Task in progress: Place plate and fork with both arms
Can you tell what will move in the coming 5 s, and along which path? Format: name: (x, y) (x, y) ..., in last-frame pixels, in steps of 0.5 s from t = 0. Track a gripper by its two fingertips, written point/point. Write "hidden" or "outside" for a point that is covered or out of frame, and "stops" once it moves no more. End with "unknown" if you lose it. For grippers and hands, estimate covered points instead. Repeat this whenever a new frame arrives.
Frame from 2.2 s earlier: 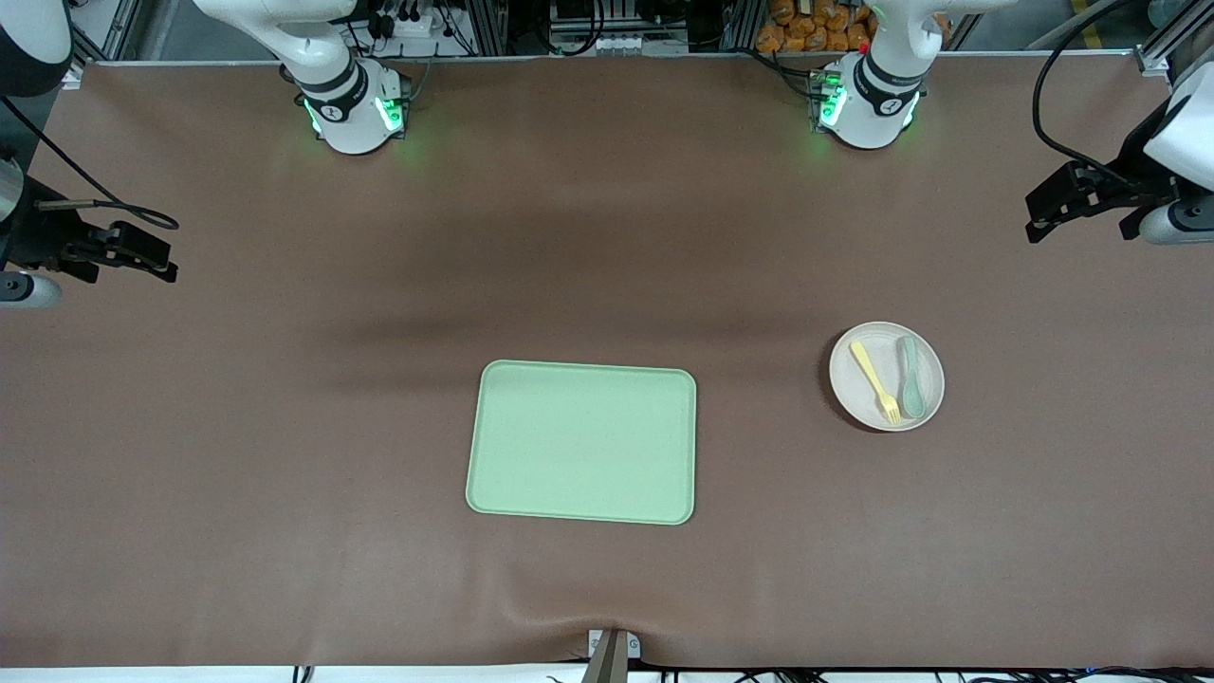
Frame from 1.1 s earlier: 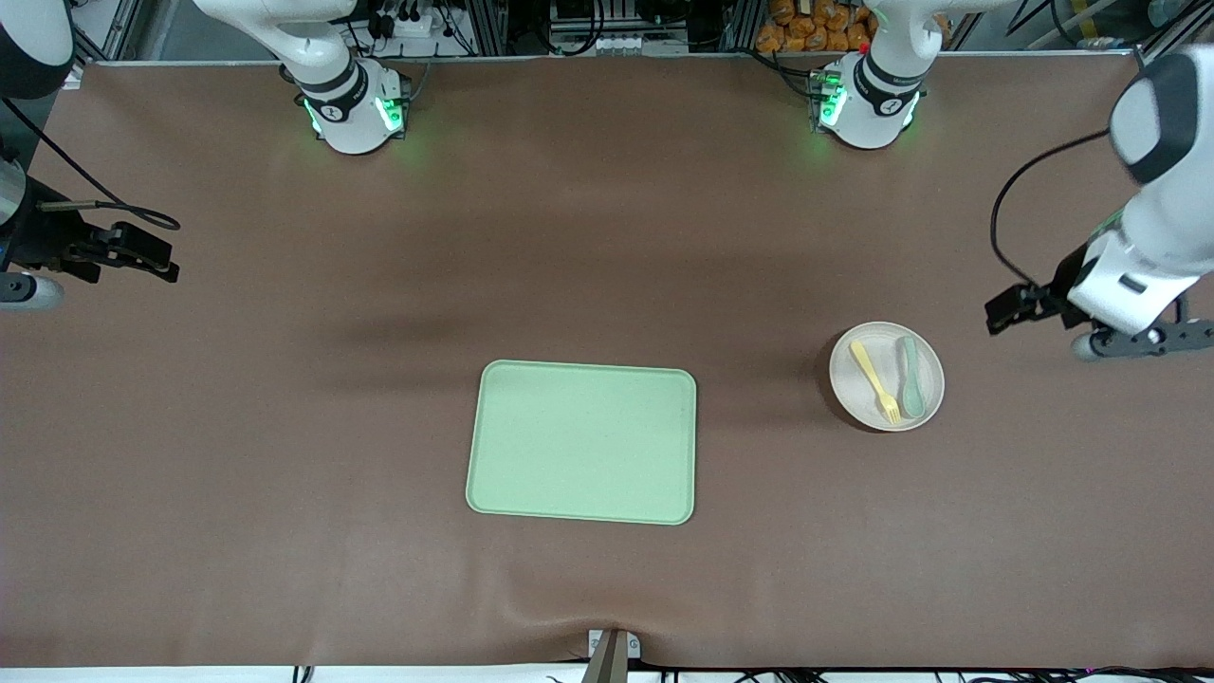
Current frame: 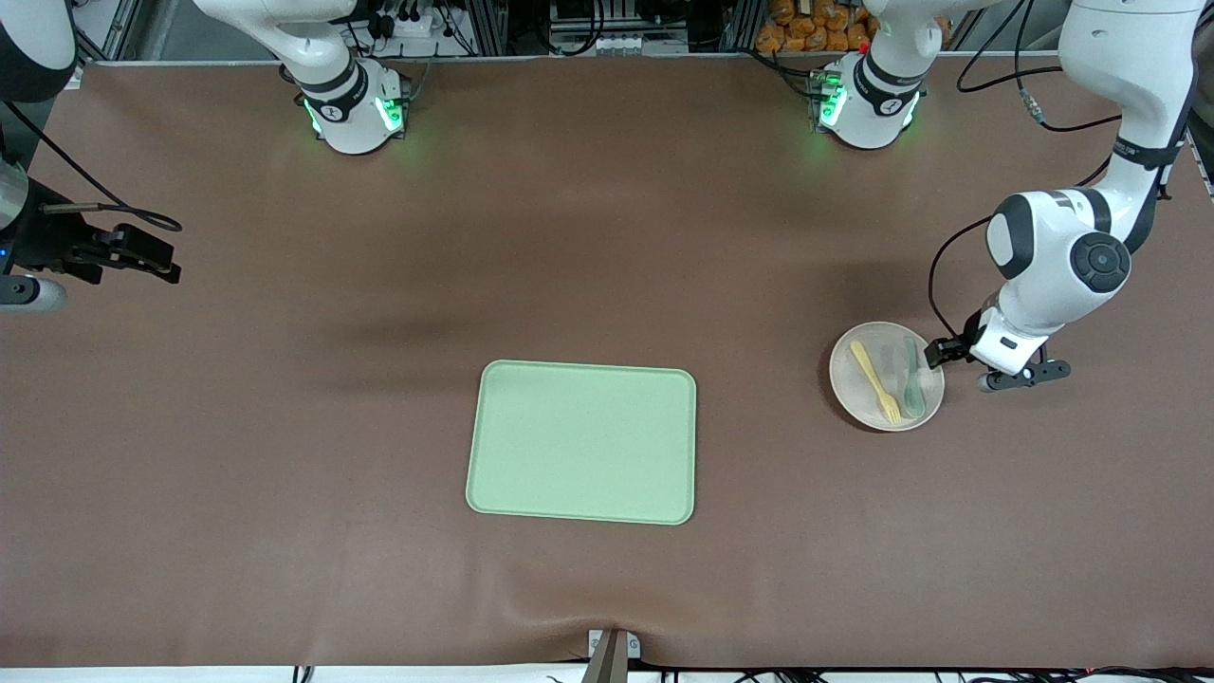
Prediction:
round beige plate: (886, 376) (886, 376) (885, 377) (857, 386) (760, 404) (668, 422) (647, 435) (626, 447) stops
yellow fork: (874, 381) (874, 381) (874, 382) (848, 391) (752, 410) (662, 428) (641, 439) (620, 451) stops
pale green spoon: (910, 378) (910, 378) (910, 379) (884, 388) (788, 406) (698, 424) (675, 435) (652, 447) stops
robot's left gripper: (933, 365)/(967, 358) (931, 369)/(960, 363) (935, 368)/(946, 365) (924, 379)/(926, 378) (853, 410)/(855, 410) (715, 408)/(717, 408) (675, 429)/(677, 429) (677, 434)/(679, 434) (665, 446)/(696, 441) (733, 401)/(792, 391) (902, 344)/(963, 320)
robot's right gripper: (102, 277)/(175, 276) (103, 277)/(175, 276) (104, 278)/(176, 277) (104, 278)/(176, 277) (104, 278)/(176, 278) (111, 282)/(182, 281) (215, 333)/(279, 326) (339, 386)/(394, 375) (435, 422)/(487, 405) (553, 430)/(601, 403) (569, 458)/(611, 425)

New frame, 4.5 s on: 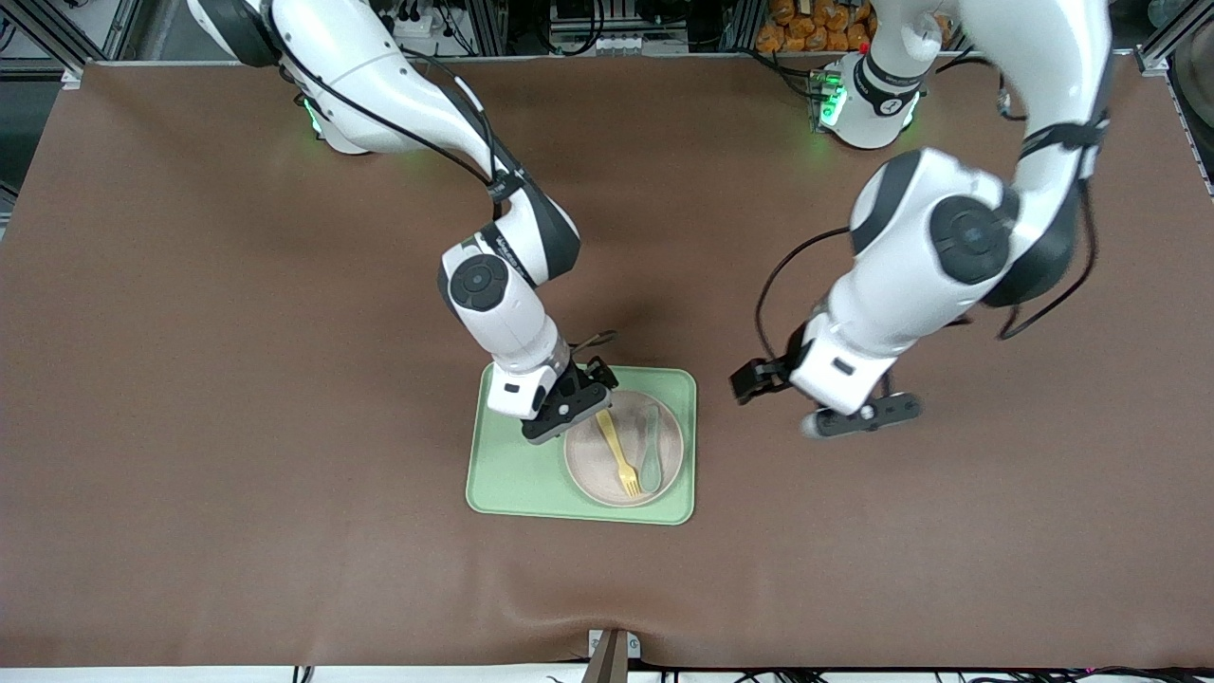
yellow fork: (618, 452) (618, 452) (618, 452) (618, 452) (618, 452) (620, 453) (624, 457) (585, 465) (537, 461) (505, 451) (505, 447)
robot's left gripper: (743, 397)/(803, 385) (915, 336)/(977, 313) (1054, 264)/(1130, 248) (1118, 214)/(1200, 199) (1109, 214)/(1190, 201) (1108, 216)/(1189, 202) (1101, 218)/(1186, 206) (1098, 223)/(1182, 211) (1094, 224)/(1178, 212) stops
robot's right gripper: (557, 432)/(605, 404) (570, 458)/(611, 425) (582, 455)/(621, 422) (583, 456)/(621, 423) (588, 452)/(624, 421) (608, 445)/(617, 437) (607, 449)/(615, 442) (570, 451)/(580, 445) (509, 442)/(520, 438) (501, 428)/(512, 428) (503, 422)/(513, 422)

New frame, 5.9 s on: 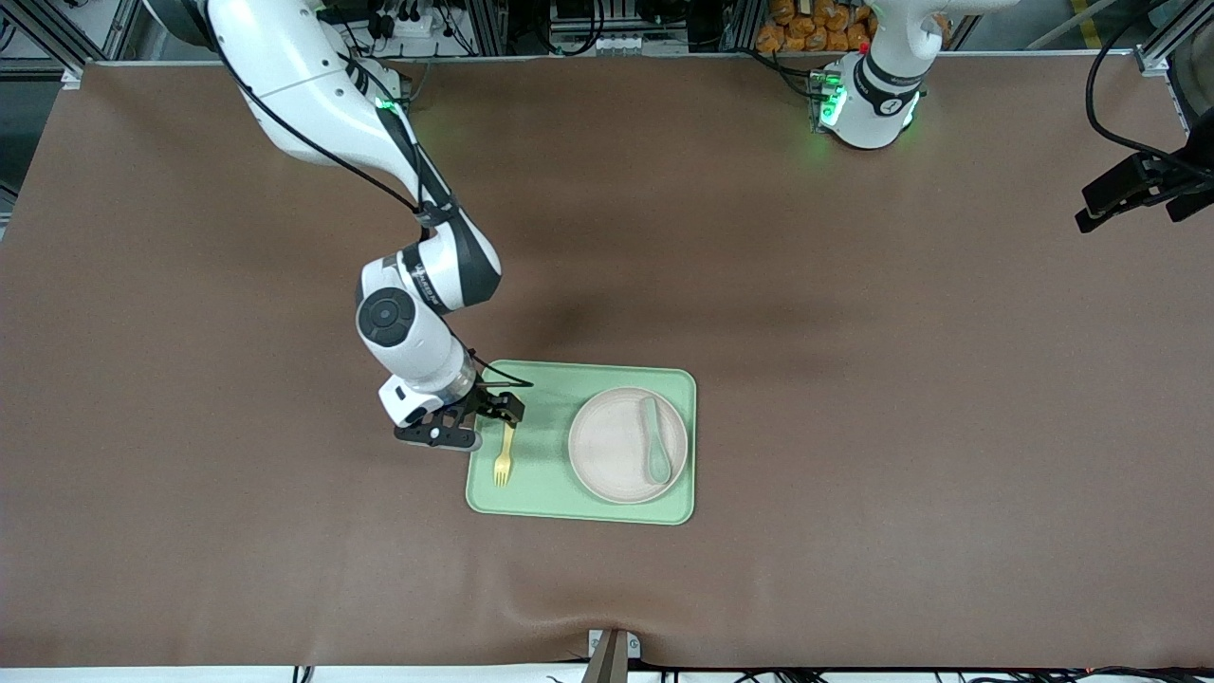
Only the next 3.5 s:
robot's left gripper: (1084, 225)/(1167, 214) (1081, 226)/(1164, 215) (1075, 228)/(1158, 218) (1073, 229)/(1155, 219) (1071, 230)/(1154, 220) (1062, 231)/(1144, 222) stops
robot's right gripper: (463, 418)/(512, 423) (387, 403)/(441, 407) (239, 346)/(299, 348) (100, 294)/(168, 290) (64, 245)/(139, 239) (49, 226)/(126, 222) stops

